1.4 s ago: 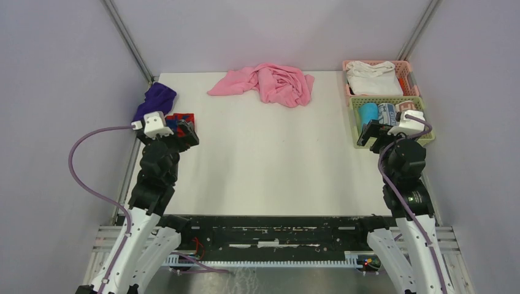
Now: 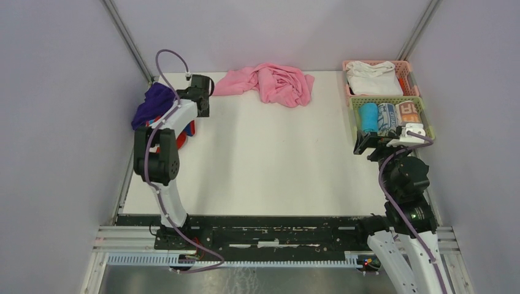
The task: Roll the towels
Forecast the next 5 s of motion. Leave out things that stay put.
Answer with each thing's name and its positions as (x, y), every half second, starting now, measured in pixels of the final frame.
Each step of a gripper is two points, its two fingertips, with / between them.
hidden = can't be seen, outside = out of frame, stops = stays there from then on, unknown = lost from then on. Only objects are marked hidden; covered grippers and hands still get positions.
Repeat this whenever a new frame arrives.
red and blue patterned towel: (173, 132) (202, 121) (232, 110) (261, 99) (271, 129) (265, 146) (263, 149) (262, 149) (262, 148) (261, 144) (260, 138)
robot's left gripper: (181, 114)/(198, 114) (184, 121)/(191, 122) (196, 104)/(196, 104) (253, 50)/(253, 50) (249, 74)/(249, 74) (216, 116)/(216, 116) (211, 124)/(211, 124) (210, 125)/(210, 125) (210, 125)/(210, 125) (201, 113)/(201, 113) (186, 101)/(186, 101)
robot's right gripper: (359, 129)/(386, 130) (359, 129)/(387, 131) (359, 129)/(386, 131) (358, 130)/(386, 130) (343, 131)/(369, 128) (316, 134)/(336, 132) (313, 139)/(326, 138) (311, 146)/(319, 145) (313, 148)/(314, 147) (326, 116)/(326, 116) (347, 104)/(347, 104)

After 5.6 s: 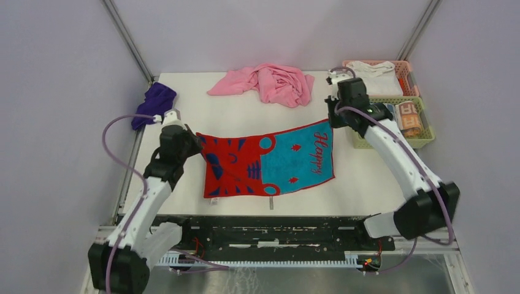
red and blue patterned towel: (268, 161) (266, 144) (266, 143) (265, 144) (262, 149) stops
robot's left gripper: (199, 138)/(199, 138) (203, 123)/(205, 122) (200, 128)/(212, 122) (205, 162)/(216, 155) (196, 165)/(211, 156) (193, 127)/(208, 125) (189, 125)/(202, 125) (191, 131)/(203, 134) (191, 133)/(202, 135) (195, 133)/(202, 134) (198, 133)/(204, 134)
robot's right gripper: (331, 120)/(331, 120) (325, 114)/(327, 113) (319, 117)/(331, 116) (316, 156)/(329, 157) (320, 160)/(336, 161) (310, 124)/(327, 120) (307, 123)/(318, 114) (309, 116)/(315, 111) (308, 114)/(310, 112) (310, 115)/(310, 115) (311, 117)/(311, 117)

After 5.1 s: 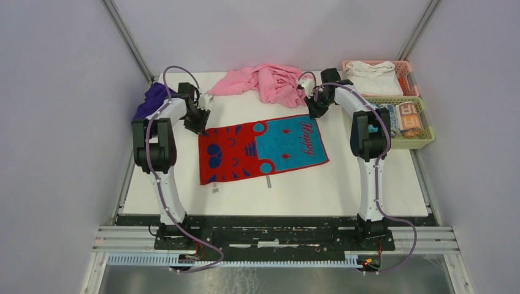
red and blue patterned towel: (262, 149) (261, 148) (260, 146) (265, 134) (266, 137) (266, 144) (267, 146) (268, 148) stops
robot's left gripper: (198, 133)/(203, 134) (197, 131)/(201, 132) (199, 130)/(199, 130) (203, 117)/(203, 118) (202, 119)/(202, 119) (199, 134)/(200, 134) (205, 146)/(206, 146) (202, 151)/(206, 152) (196, 142)/(210, 144) (213, 144)/(225, 142) (207, 141)/(219, 137)
robot's right gripper: (311, 117)/(311, 117) (311, 117)/(311, 117) (313, 118)/(313, 118) (324, 104)/(324, 104) (328, 110)/(328, 110) (331, 125)/(331, 125) (334, 133)/(334, 133) (331, 142)/(333, 140) (330, 137)/(339, 131) (315, 133)/(325, 132) (320, 135)/(330, 135)

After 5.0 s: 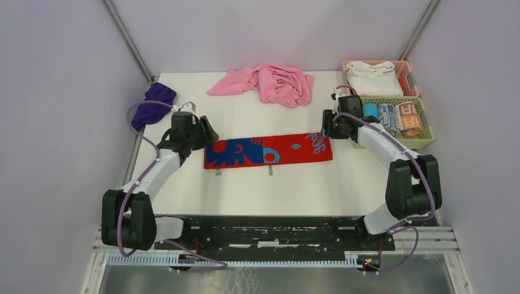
robot's left gripper: (206, 140)/(218, 136) (198, 157)/(209, 152) (200, 168)/(209, 161) (201, 171)/(209, 165) (202, 171)/(209, 165) (202, 170)/(209, 164) (201, 170)/(207, 165) (203, 166)/(206, 164) (202, 160)/(202, 160) (202, 131)/(202, 131) (203, 125)/(203, 125)
robot's right gripper: (321, 135)/(332, 135) (328, 153)/(337, 155) (328, 157)/(336, 159) (330, 157)/(334, 157) (329, 157)/(332, 158) (331, 161)/(331, 161) (332, 161)/(332, 161) (331, 161)/(331, 161) (332, 155)/(332, 155) (333, 121)/(333, 121) (331, 121)/(331, 121)

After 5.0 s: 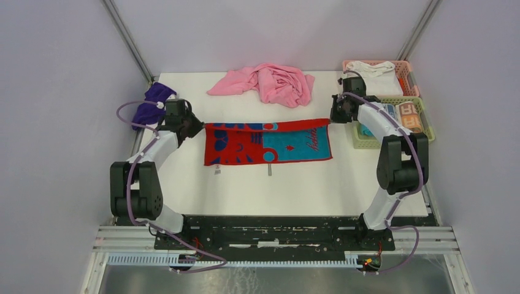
red and blue patterned towel: (268, 142) (269, 148) stops
robot's left gripper: (203, 125)/(203, 125) (204, 154)/(204, 154) (204, 163)/(204, 163) (203, 156)/(203, 156) (205, 166)/(205, 166) (197, 161)/(202, 156) (216, 144)/(217, 143) (212, 147)/(215, 145) (198, 135)/(208, 130) (176, 135)/(196, 125) (179, 139)/(199, 130)
robot's right gripper: (331, 121)/(331, 121) (335, 152)/(335, 152) (335, 157)/(335, 157) (337, 152)/(337, 152) (336, 161)/(336, 161) (334, 147)/(341, 149) (322, 136)/(328, 137) (324, 138)/(330, 139) (328, 137)/(338, 138) (329, 150)/(337, 151) (329, 152)/(330, 152)

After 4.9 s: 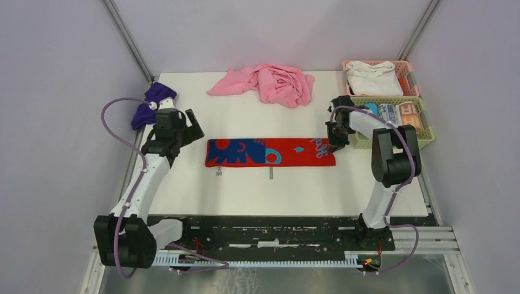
red and blue patterned towel: (271, 152) (279, 151) (283, 149) (272, 149) (266, 150) (263, 150) (262, 151) stops
robot's left gripper: (179, 139)/(199, 130) (185, 141)/(205, 133) (204, 151)/(220, 143) (222, 162)/(233, 155) (233, 160)/(237, 158) (235, 161)/(238, 159) (234, 161)/(238, 158) (220, 168)/(229, 163) (235, 150)/(243, 146) (237, 163)/(241, 161) (235, 156)/(242, 150)
robot's right gripper: (329, 152)/(330, 152) (339, 145)/(339, 145) (328, 132)/(328, 132) (285, 134)/(285, 134) (258, 138)/(258, 138) (245, 141)/(245, 141) (239, 145)/(239, 145) (238, 147)/(246, 147) (272, 140)/(280, 143) (284, 152)/(290, 155) (283, 137)/(288, 141)

